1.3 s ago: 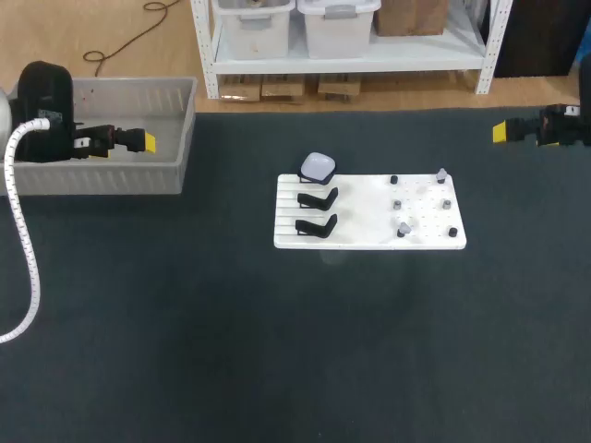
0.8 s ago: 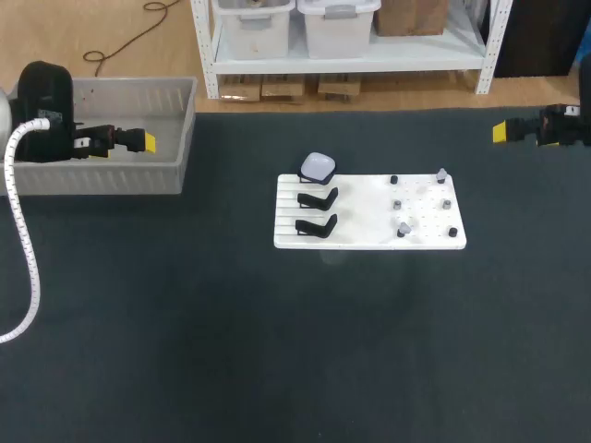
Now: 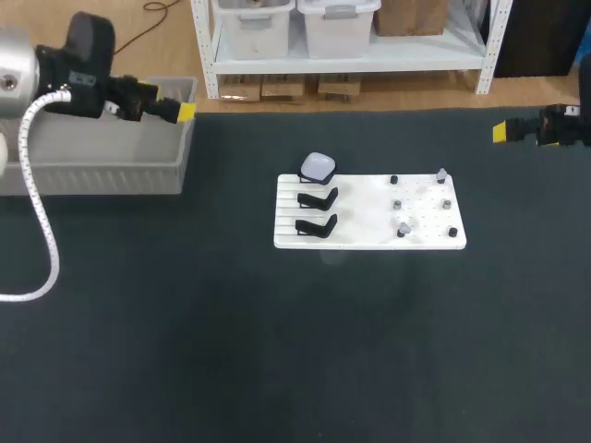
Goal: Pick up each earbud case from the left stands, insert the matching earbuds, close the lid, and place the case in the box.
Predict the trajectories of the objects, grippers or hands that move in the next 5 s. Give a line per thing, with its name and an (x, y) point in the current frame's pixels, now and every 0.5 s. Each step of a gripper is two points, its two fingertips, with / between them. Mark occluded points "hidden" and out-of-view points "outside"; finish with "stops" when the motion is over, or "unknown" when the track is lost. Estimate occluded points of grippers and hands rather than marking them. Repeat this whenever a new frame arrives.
robot's left gripper: (158, 93)/(190, 112) (201, 92)/(215, 127) (230, 98)/(237, 131) (239, 108)/(243, 143) (273, 124)/(276, 158) (286, 130)/(285, 163) (300, 139)/(300, 171) (303, 147)/(304, 174) (308, 155)/(309, 181) (310, 158)/(312, 179) (311, 159)/(313, 177)

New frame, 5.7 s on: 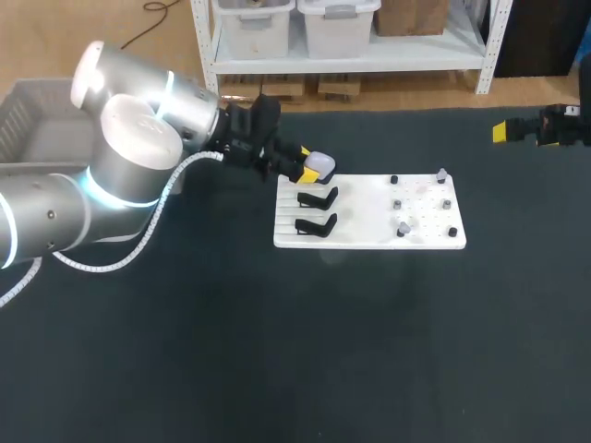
lavender earbud case: (318, 166) (317, 164) (317, 154) (318, 121) (319, 110) (323, 113) (326, 117) (325, 120) stops
robot's left gripper: (314, 163)/(316, 175) (316, 159)/(317, 169) (314, 156)/(315, 165) (314, 117)/(315, 126) (318, 109)/(317, 119) (317, 110)/(317, 121) (323, 113)/(323, 123) (325, 120)/(325, 130) stops
robot's right gripper: (496, 137)/(537, 141) (496, 137)/(537, 141) (496, 137)/(537, 140) (496, 137)/(537, 140) (496, 137)/(537, 140) (496, 137)/(537, 140) (493, 136)/(534, 138) (458, 155)/(499, 148) (411, 158)/(454, 149) (359, 154)/(403, 141) (333, 145)/(375, 135)

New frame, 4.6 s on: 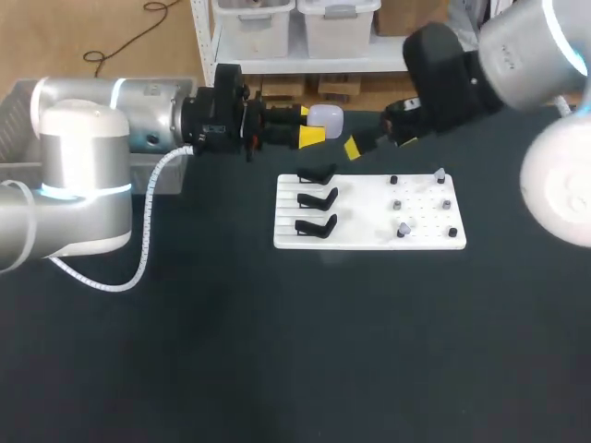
robot's right gripper: (353, 153)/(396, 141) (330, 143)/(372, 133) (325, 128)/(367, 120) (335, 117)/(377, 112) (348, 142)/(389, 134) (352, 153)/(393, 144) (338, 144)/(379, 137) (336, 133)/(377, 127) (333, 131)/(374, 124) (332, 121)/(374, 115) (347, 93)/(389, 84)

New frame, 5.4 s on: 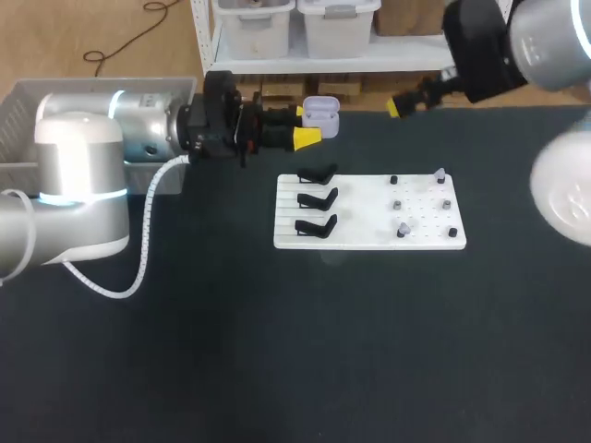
robot's right gripper: (393, 110)/(437, 92) (423, 149)/(469, 123) (432, 166)/(480, 141) (425, 171)/(479, 154) (422, 169)/(476, 158) (422, 168)/(475, 157) (423, 163)/(478, 155) (414, 175)/(468, 168) (426, 173)/(452, 171) (433, 174)/(453, 172) (434, 176)/(452, 174)

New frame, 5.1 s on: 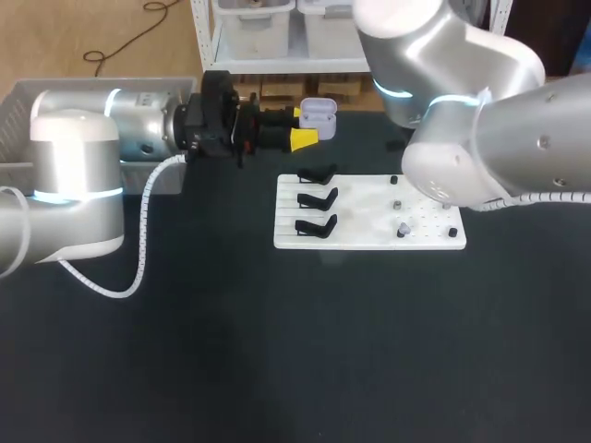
lavender earbud: hidden hidden hidden hidden hidden (467, 140) (438, 127) (409, 113) (390, 99) (367, 91) (353, 87)
robot's right gripper: (433, 176)/(451, 174) (436, 177)/(450, 175) (438, 177)/(448, 176) (446, 158)/(456, 157) (459, 140)/(470, 140) (464, 142)/(475, 142) (452, 113)/(465, 113) (404, 109)/(417, 110) (394, 106)/(406, 108) (359, 87)/(370, 91) (352, 85)/(363, 88)

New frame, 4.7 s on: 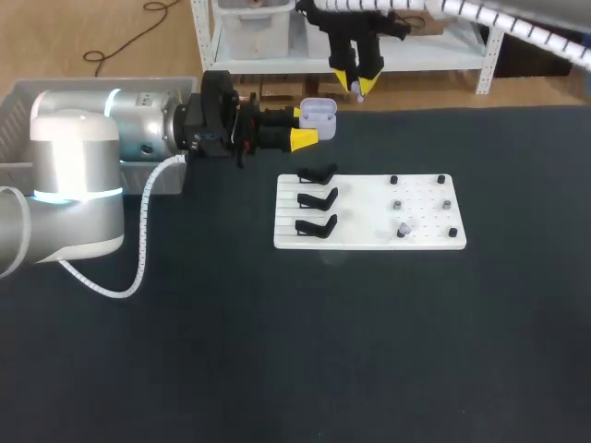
lavender earbud case: (318, 120) (318, 122) (334, 136) (340, 139) stops
lavender earbud: (356, 90) (350, 84) (348, 98) (346, 122) (351, 123) (346, 116) (344, 118) (342, 126) (342, 132) (343, 134) (345, 137)
robot's left gripper: (318, 122)/(317, 133) (318, 122)/(317, 133) (334, 139)/(334, 149) (338, 142)/(339, 153) stops
robot's right gripper: (355, 89)/(366, 93) (351, 80)/(362, 83) (348, 100)/(357, 104) (346, 121)/(354, 124) (351, 120)/(359, 124) (341, 116)/(350, 120) (343, 118)/(352, 122) (343, 124)/(352, 128) (343, 129)/(352, 133) (346, 131)/(354, 135) (341, 131)/(354, 137)

